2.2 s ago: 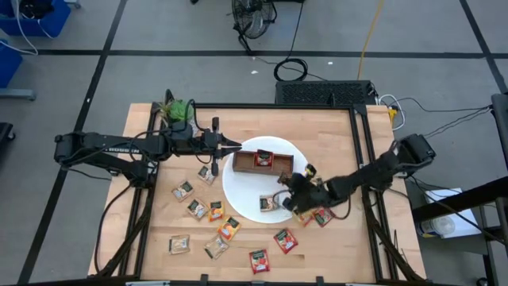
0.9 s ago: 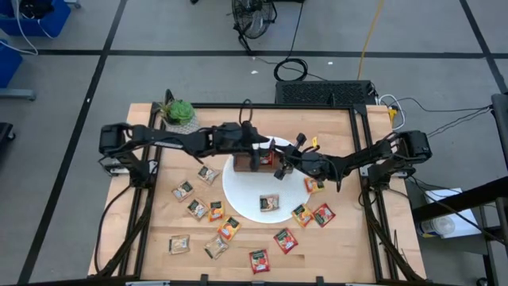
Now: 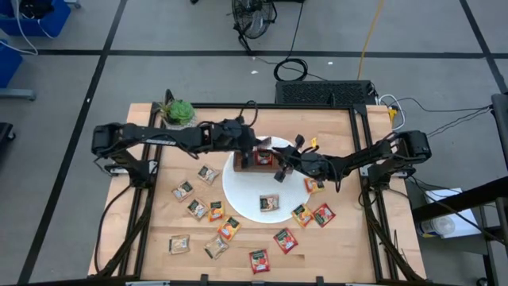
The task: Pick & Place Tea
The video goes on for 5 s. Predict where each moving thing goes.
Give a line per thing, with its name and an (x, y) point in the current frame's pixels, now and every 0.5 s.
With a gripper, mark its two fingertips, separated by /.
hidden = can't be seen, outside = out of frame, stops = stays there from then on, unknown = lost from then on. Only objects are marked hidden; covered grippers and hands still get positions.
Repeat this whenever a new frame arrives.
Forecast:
red tea packet: (264, 143) (260, 157) (260, 156) (259, 157) (259, 158) (259, 159) stops
robot's left gripper: (262, 141)/(262, 141) (258, 160)/(258, 160) (258, 158)/(258, 158) (261, 158)/(261, 158) (261, 157)/(261, 157) (262, 153)/(262, 154) (262, 151)/(262, 154) (257, 148)/(257, 149) (263, 162)/(263, 162) stops
robot's right gripper: (269, 150)/(271, 147) (274, 147)/(276, 144) (282, 145)/(284, 142) stops

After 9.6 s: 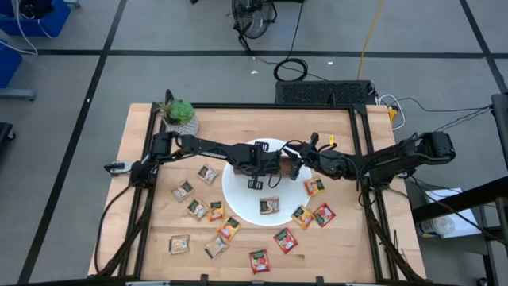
red tea packet: (323, 214) (323, 214) (323, 214) (323, 214) (323, 214) (323, 214) (323, 214) (323, 214) (322, 214) (320, 213) (314, 204)
robot's left gripper: (264, 166)/(264, 167) (264, 167)/(264, 168) (267, 162)/(267, 164) (267, 154)/(267, 157) (241, 148)/(241, 151) (236, 155)/(236, 158) stops
robot's right gripper: (283, 146)/(284, 144) (283, 147)/(284, 144) (283, 147)/(284, 144) (282, 152)/(284, 149) (280, 184)/(279, 181) (302, 197)/(302, 197) (338, 211)/(345, 207) (331, 213)/(339, 210) (325, 217)/(332, 215) (327, 216)/(331, 215) (320, 213)/(320, 213)

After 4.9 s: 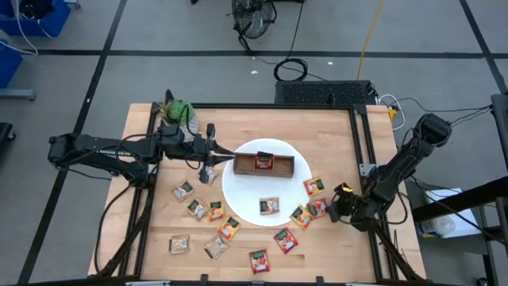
red tea packet: (317, 208) (301, 186) (276, 171) (264, 158) (262, 154) (261, 155) (260, 156) (258, 156) (258, 156) (250, 147) (260, 165)
yellow tea packet: (302, 217) (293, 224) stops
robot's left gripper: (236, 154)/(236, 157) (236, 154)/(236, 157) (236, 152)/(236, 155) (247, 152)/(247, 155) (253, 157)/(253, 162) (253, 153)/(253, 166) (253, 148)/(253, 160) (253, 150)/(253, 162) (253, 161)/(253, 161) (245, 147)/(245, 147) (259, 163)/(259, 163)
robot's right gripper: (324, 211)/(324, 211) (308, 192)/(308, 192) (279, 168)/(279, 168) (269, 155)/(269, 155) (268, 150)/(268, 150) (267, 152)/(267, 152) (264, 154)/(264, 154) (264, 154)/(264, 154) (263, 155)/(264, 153) (281, 150)/(283, 147) (299, 148)/(301, 145)

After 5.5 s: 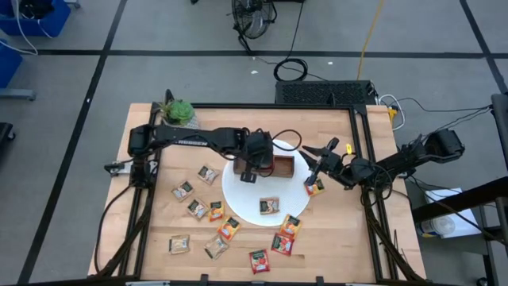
robot's left gripper: (262, 162)/(262, 162) (261, 162)/(261, 162) (263, 163)/(263, 163) (264, 158)/(263, 162) (266, 149)/(265, 156) (256, 179)/(253, 185) (250, 170)/(249, 177) (232, 182)/(229, 189) (235, 229)/(231, 236) (251, 241)/(245, 245) (251, 240)/(244, 242)
robot's right gripper: (299, 149)/(301, 145) (299, 149)/(301, 145) (299, 149)/(301, 145) (299, 149)/(301, 145) (299, 149)/(301, 146) (297, 152)/(299, 148) (292, 173)/(292, 169) (294, 184)/(294, 179) stops

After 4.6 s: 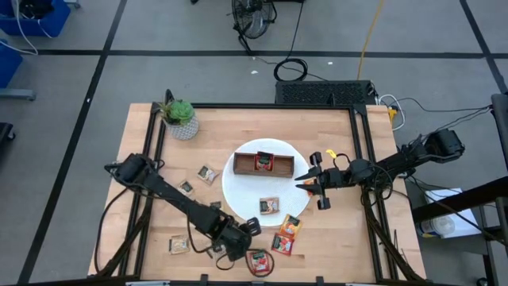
red tea packet: (259, 261) (259, 261) (259, 261) (261, 261) (264, 258) (268, 251) (269, 243) (262, 230) (264, 204) (264, 176) (263, 165)
robot's left gripper: (250, 239)/(244, 241) (254, 239)/(247, 241) (258, 232)/(251, 233) (261, 261)/(251, 264) (265, 258)/(256, 261) (261, 255)/(260, 255) (259, 243)/(259, 243) (258, 232)/(258, 232) (260, 212)/(260, 212) (260, 177)/(260, 177) (252, 161)/(252, 161)

